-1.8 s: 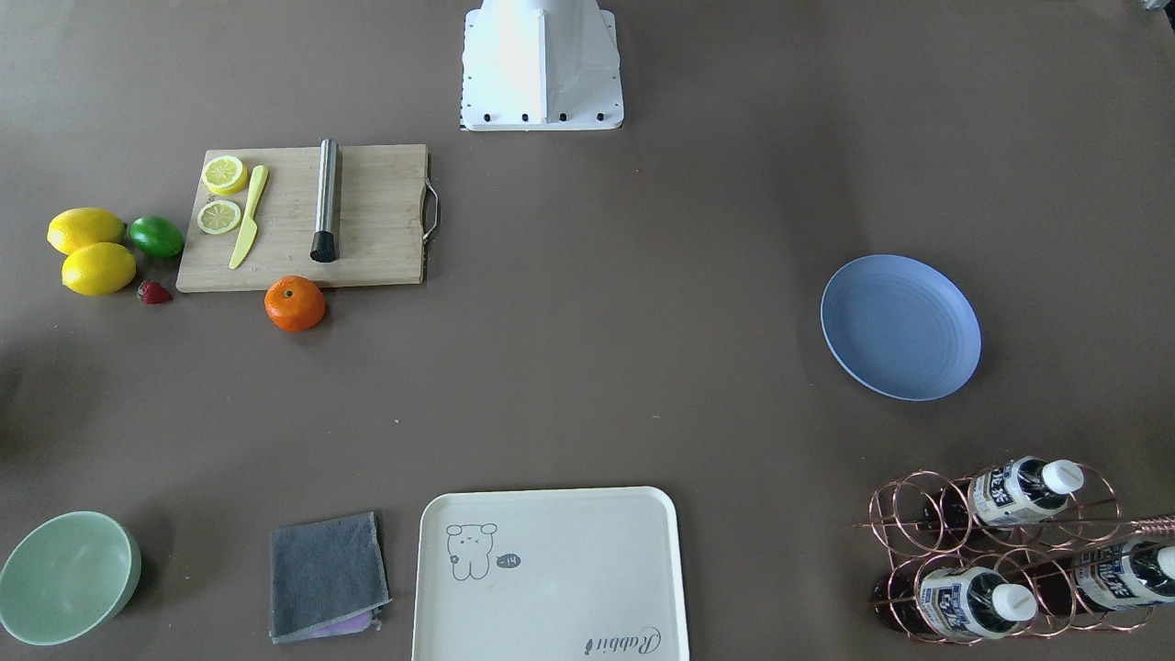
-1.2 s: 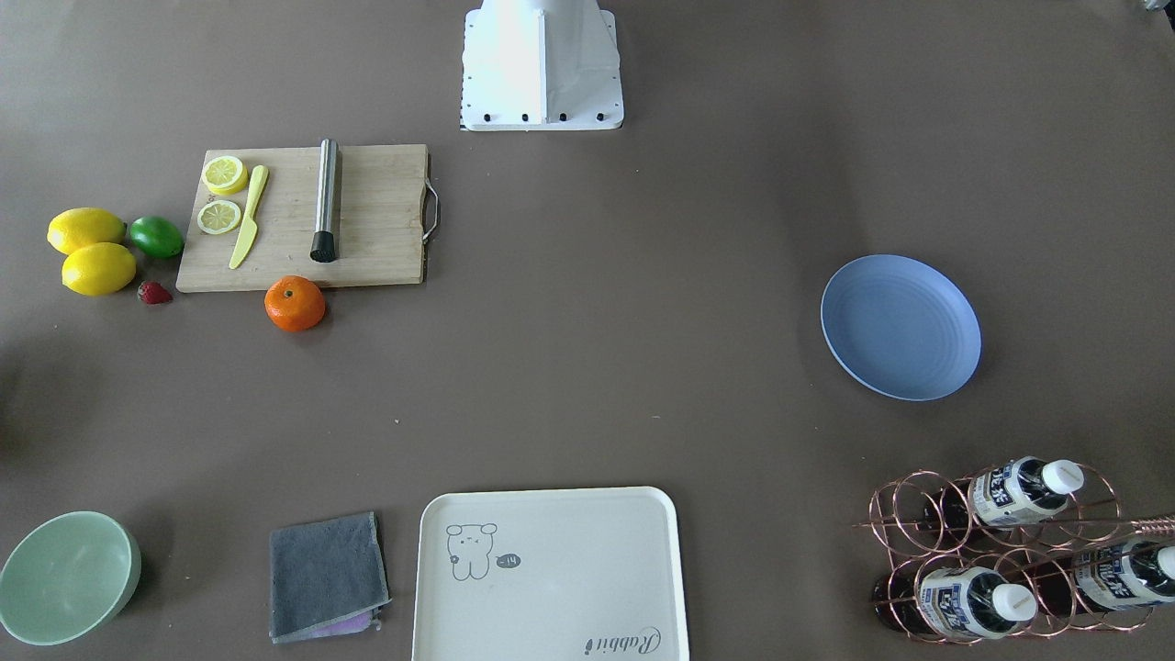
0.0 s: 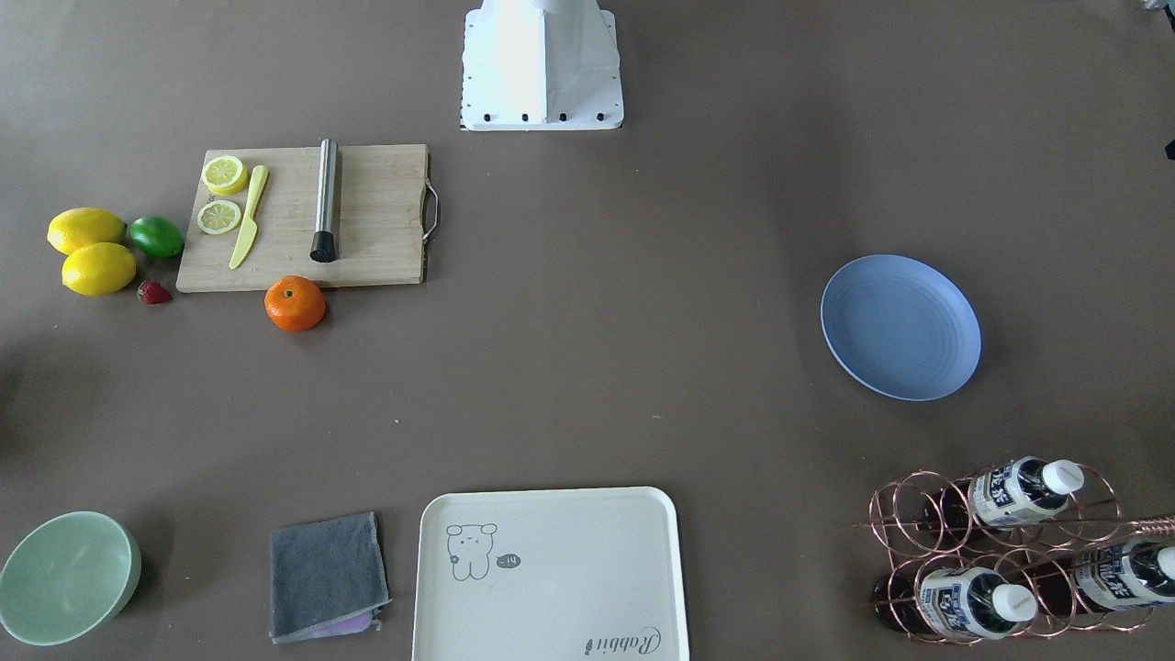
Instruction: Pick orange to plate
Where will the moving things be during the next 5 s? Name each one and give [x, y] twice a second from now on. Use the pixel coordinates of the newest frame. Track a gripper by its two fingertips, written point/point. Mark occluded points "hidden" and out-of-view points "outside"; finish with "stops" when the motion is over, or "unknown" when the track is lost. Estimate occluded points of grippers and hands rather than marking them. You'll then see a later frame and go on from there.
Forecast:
blue plate: [900, 327] [900, 327] [900, 327] [900, 327] [900, 327] [900, 327] [898, 327] [896, 327] [817, 322] [704, 299] [570, 254]
robot's left gripper: outside/[1173, 156] outside/[1160, 146] outside/[1158, 148] outside/[1147, 147] outside/[1138, 156] [1099, 243]/[1042, 227] [1006, 313]/[954, 303] [977, 325]/[952, 320] [928, 326]/[927, 326] [760, 291]/[759, 291] [634, 241]/[632, 241]
robot's right gripper: outside outside outside outside outside outside outside outside outside [50, 299]/outside [225, 311]/[160, 315]

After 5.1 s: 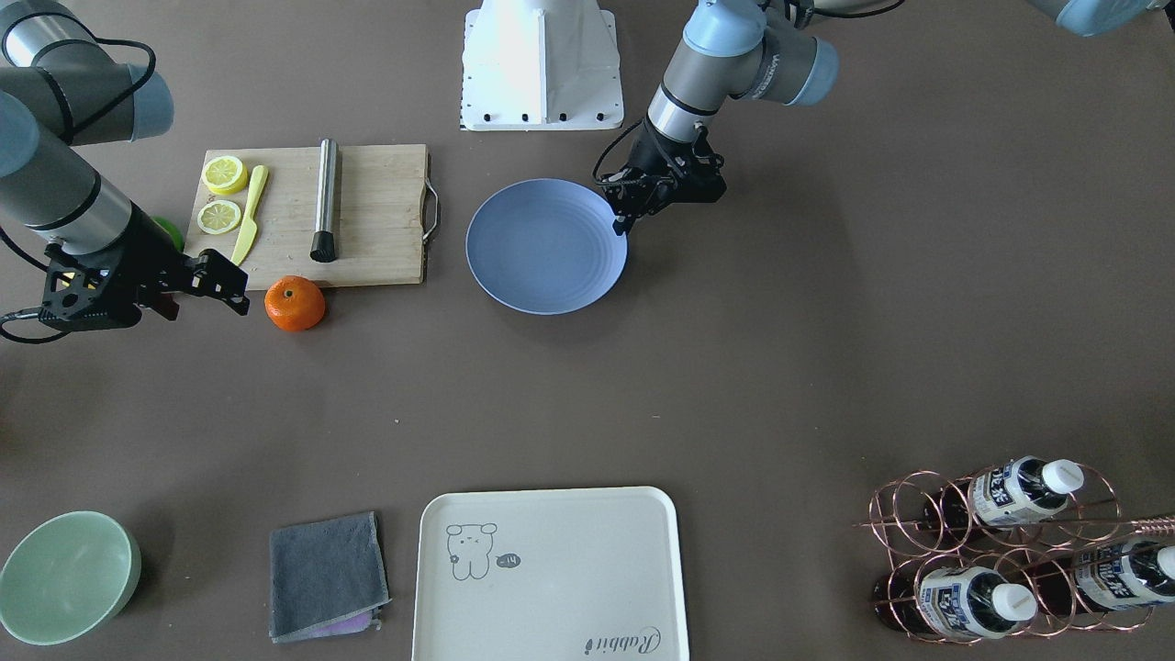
orange: [296, 303] [296, 303] [296, 303] [296, 303] [311, 301] [346, 295] [418, 270] [518, 231] [534, 229] stops
robot's left gripper: [622, 233]/[620, 233] [612, 222]/[611, 222] [614, 224]/[612, 224] [628, 223]/[600, 223] [634, 221]/[595, 221] [639, 223]/[597, 223] [725, 251]/[675, 248] [810, 268]/[754, 263] [820, 268]/[763, 264] [822, 268]/[765, 264] [831, 266]/[775, 262]
robot's right gripper: [244, 310]/[179, 315] [299, 312]/[236, 319] [322, 311]/[260, 317] [322, 308]/[260, 314] [329, 303]/[271, 309] [340, 298]/[291, 305] [463, 271]/[413, 276] [546, 233]/[498, 236] [559, 232]/[513, 235] [561, 232]/[513, 235] [539, 245]/[477, 249]

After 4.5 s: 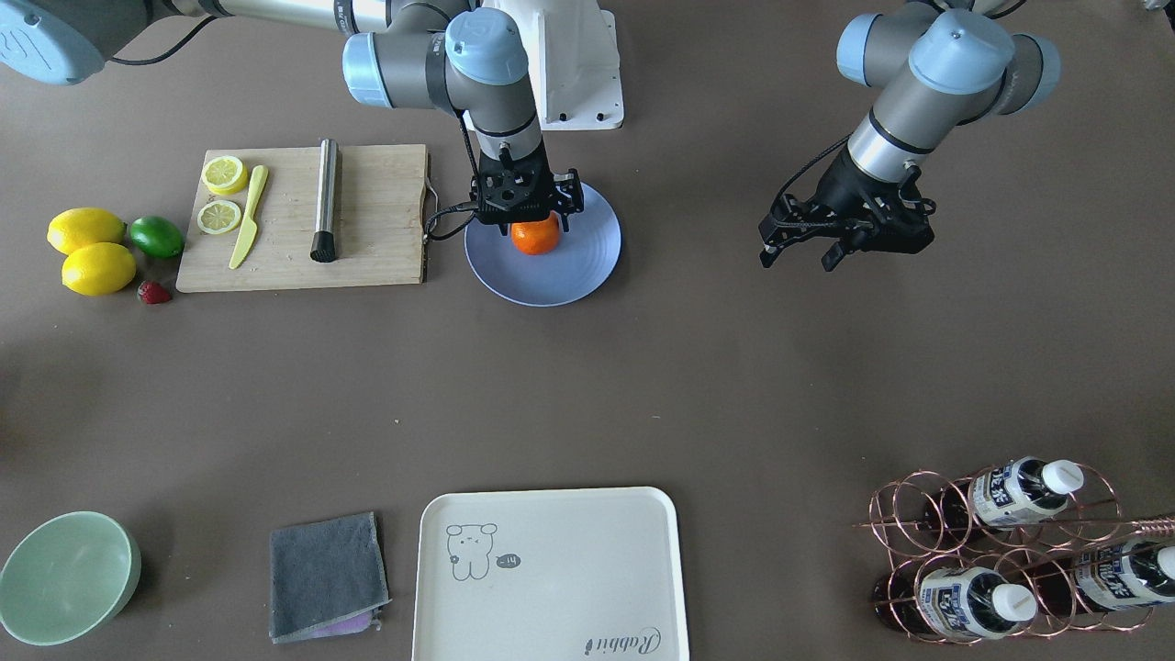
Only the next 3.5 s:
robot's left gripper: [822, 268]/[765, 264] [835, 266]/[778, 262] [980, 254]/[922, 244] [1124, 223]/[1066, 207] [1170, 211]/[1111, 197] outside/[1117, 202] outside/[1129, 202] outside/[1168, 202]
robot's right gripper: [562, 231]/[512, 234] [531, 250]/[468, 253] [276, 303]/[202, 317] outside outside outside outside outside

